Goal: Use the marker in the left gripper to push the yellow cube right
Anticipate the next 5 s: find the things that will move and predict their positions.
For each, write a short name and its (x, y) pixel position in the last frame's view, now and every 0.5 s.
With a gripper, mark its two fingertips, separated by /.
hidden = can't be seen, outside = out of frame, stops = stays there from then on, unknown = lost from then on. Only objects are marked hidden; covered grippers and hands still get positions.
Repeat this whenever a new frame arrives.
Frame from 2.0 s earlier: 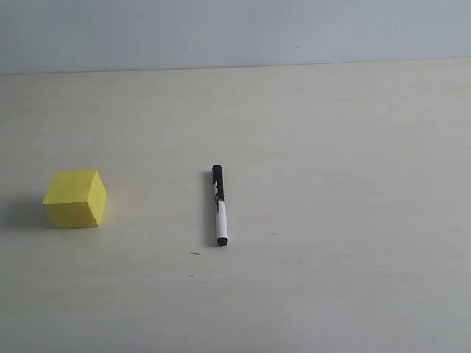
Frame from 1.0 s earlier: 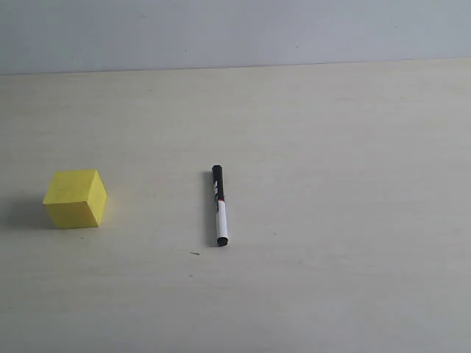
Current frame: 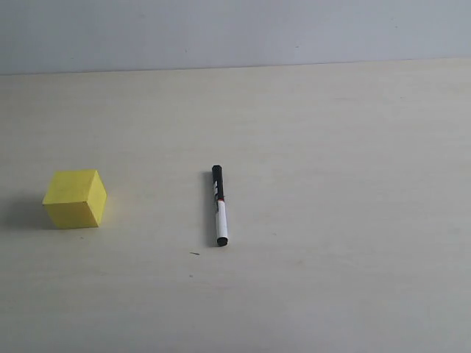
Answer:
black and white marker: (220, 205) (220, 205) (220, 205) (220, 205) (220, 205) (220, 205) (220, 205) (219, 176) (185, 81) (108, 82) (51, 134)
robot's left gripper: outside (0, 134)/(28, 130) (207, 105)/(235, 97) (201, 164)/(238, 167) (204, 207)/(239, 208) (206, 219)/(239, 219) (211, 220)/(234, 220) (222, 195)/(235, 198) (169, 82)/(180, 93) (47, 84)/(52, 97) outside

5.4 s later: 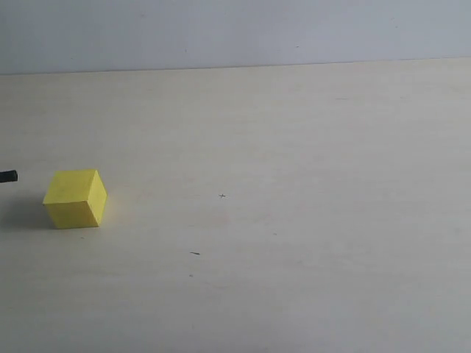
black and white marker: (6, 176) (9, 192) (7, 189) (9, 202) (14, 205) (20, 202) (48, 197) (44, 190) (67, 193) (77, 192) (92, 192)
yellow cube: (75, 199) (75, 199) (75, 199) (75, 199) (90, 198) (115, 196) (122, 195) (149, 193) (155, 193) (182, 193) (186, 193)
robot's left gripper: outside outside outside outside outside outside (43, 188)/(38, 199) (16, 187)/(11, 198) (68, 184)/(62, 195) (48, 196)/(43, 206) (75, 189)/(71, 199)

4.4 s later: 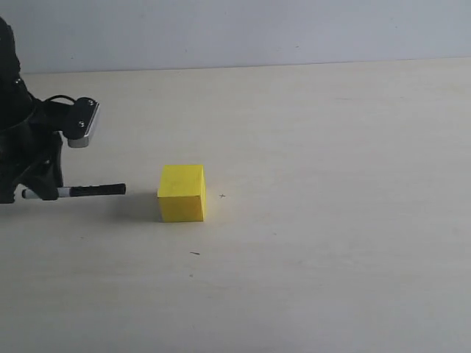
black and white marker: (74, 191) (89, 193) (102, 188) (113, 185) (119, 186) (135, 193) (133, 194) (142, 195) (155, 198) (168, 199) (173, 195)
yellow cube: (182, 193) (182, 193) (203, 193) (220, 193) (220, 193) (220, 193) (220, 193) (220, 193) (233, 193) (261, 193) (268, 192)
robot's left gripper: (55, 190)/(50, 200) (71, 190)/(66, 200) (126, 178)/(121, 189) (93, 185)/(89, 195) (103, 183)/(98, 194) (118, 196)/(113, 206) (116, 191)/(112, 201) (121, 192)/(116, 202) (167, 195)/(162, 206) (152, 202)/(151, 212) (156, 204)/(157, 214)

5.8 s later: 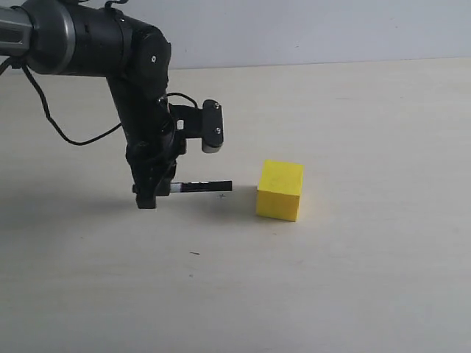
black and white marker: (182, 188) (191, 192) (201, 196) (242, 193) (223, 193) (237, 194) (255, 183) (248, 183) (272, 193) (249, 183) (251, 179)
yellow cube: (280, 190) (284, 192) (289, 193) (317, 193) (323, 193) (326, 192) (337, 192) (346, 192) (350, 193) stops
robot's left gripper: (166, 184)/(165, 195) (197, 183)/(194, 194) (183, 193)/(181, 204) (233, 188)/(232, 199) (204, 189)/(204, 199) (211, 194)/(212, 204) (241, 175)/(241, 186) (231, 177)/(230, 188) (251, 188)/(250, 200) (232, 179)/(231, 190) (231, 174)/(230, 185)

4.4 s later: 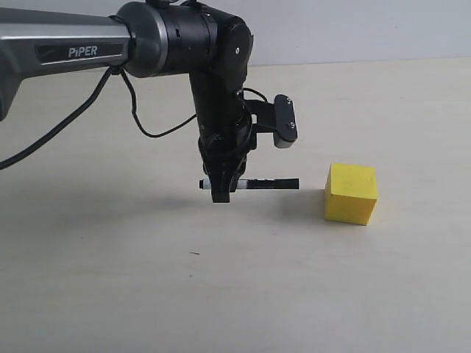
black and white marker: (249, 184) (249, 179) (256, 179) (257, 189) (283, 173) (250, 175) (217, 177) (219, 191) (220, 205) (223, 209) (229, 208)
yellow cube: (350, 193) (350, 193) (350, 193) (350, 193) (377, 197) stops
robot's left gripper: (230, 180)/(230, 191) (231, 175)/(230, 185) (238, 173)/(237, 183) (240, 183)/(238, 194) (264, 168)/(264, 179) (190, 163)/(199, 169) (211, 191)/(225, 188) (213, 216)/(226, 212) (218, 219)/(231, 216) (216, 226)/(229, 223) (210, 227)/(237, 221)

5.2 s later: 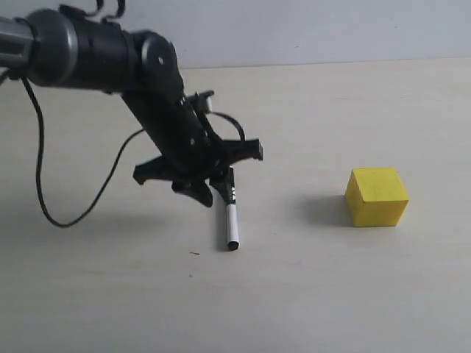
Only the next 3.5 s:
robot's left gripper: (211, 207)/(233, 203) (168, 38)/(168, 38) (38, 109)/(38, 109) (38, 118)/(38, 119) outside outside stops

